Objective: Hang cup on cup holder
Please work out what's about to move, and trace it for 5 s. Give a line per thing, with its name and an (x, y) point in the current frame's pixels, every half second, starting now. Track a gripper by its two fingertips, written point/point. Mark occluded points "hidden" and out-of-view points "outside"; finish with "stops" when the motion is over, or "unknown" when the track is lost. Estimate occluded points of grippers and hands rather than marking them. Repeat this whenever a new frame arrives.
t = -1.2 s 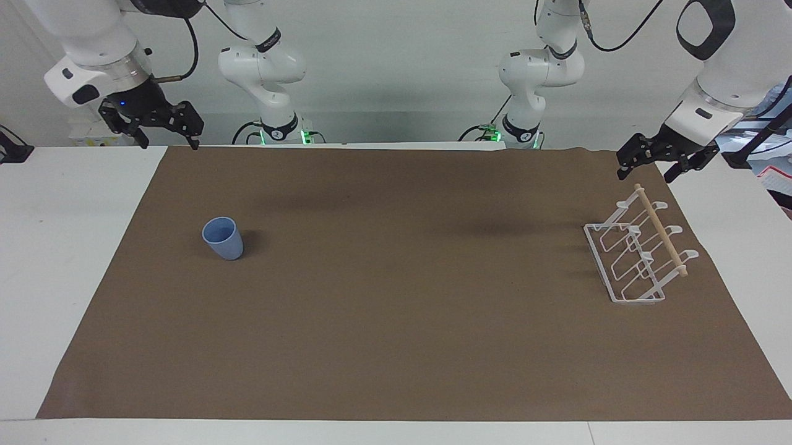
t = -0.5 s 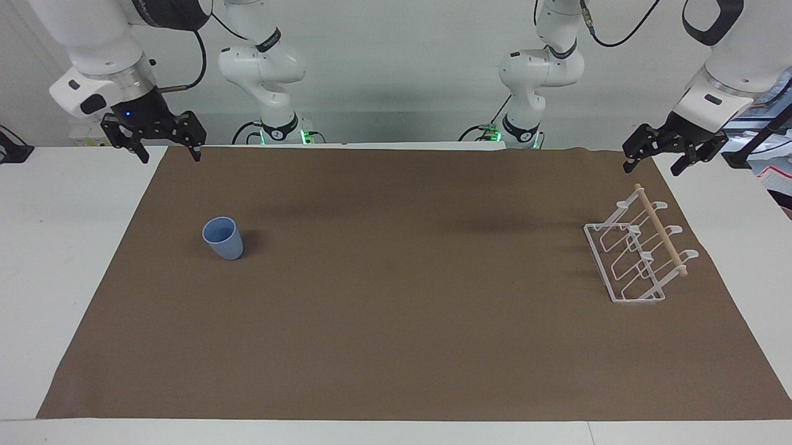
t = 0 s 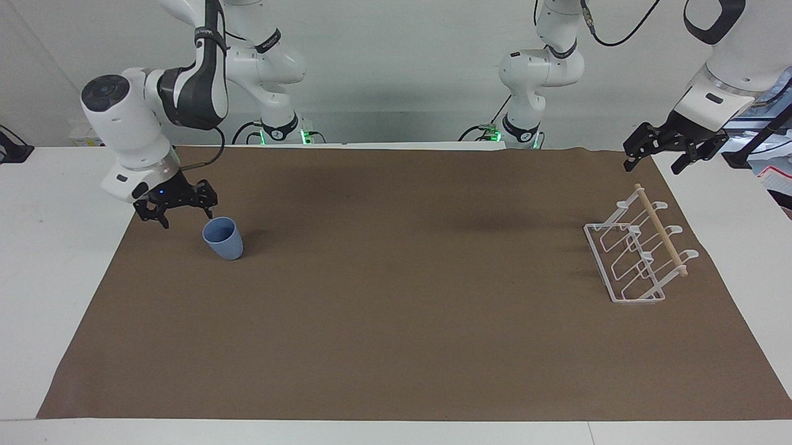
blue plastic cup: (223, 239) (223, 239) (223, 239) (247, 230) (322, 211) (411, 188) (450, 176) (462, 170) (472, 165) stops
robot's left gripper: (630, 167)/(674, 169) (630, 167)/(674, 169) (630, 167)/(674, 169) (630, 167)/(674, 169) (630, 167)/(674, 169) (626, 162)/(668, 162) (583, 169)/(606, 151) (583, 169)/(606, 151) (578, 170)/(597, 150) (537, 175)/(549, 148) (518, 176)/(519, 145)
robot's right gripper: (169, 225)/(209, 216) (187, 240)/(220, 230) (203, 245)/(221, 239) (232, 238)/(234, 238) (307, 220)/(308, 220) (413, 188)/(414, 188) (454, 173)/(455, 172) (463, 165)/(464, 165) stops

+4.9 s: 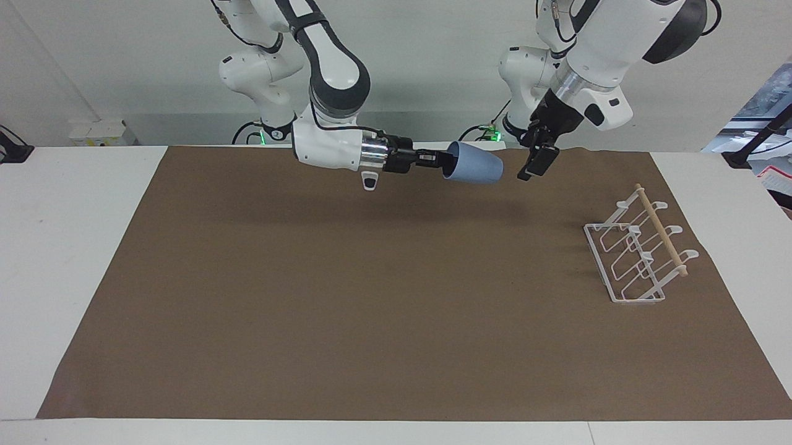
blue plastic cup: (473, 164) (473, 165) (470, 167) (484, 172) (545, 194) (618, 223) (666, 233) (663, 245) (639, 265) (630, 267) (630, 267)
robot's left gripper: (523, 177)/(524, 146) (493, 182)/(491, 151) (485, 188)/(481, 165) (489, 189)/(485, 166) (567, 206)/(560, 183) (640, 231)/(639, 205) (685, 249)/(680, 219) (682, 258)/(674, 229) (670, 273)/(662, 236) (691, 255)/(681, 215) (671, 229)/(689, 192)
robot's right gripper: (466, 163)/(467, 163) (466, 164)/(467, 164) (465, 166)/(465, 166) (463, 168)/(465, 167) (390, 191)/(411, 182) (283, 215)/(320, 212) (179, 164)/(224, 166) (151, 156)/(196, 156) (154, 159)/(199, 159) (152, 158)/(197, 157) (146, 156)/(190, 157)

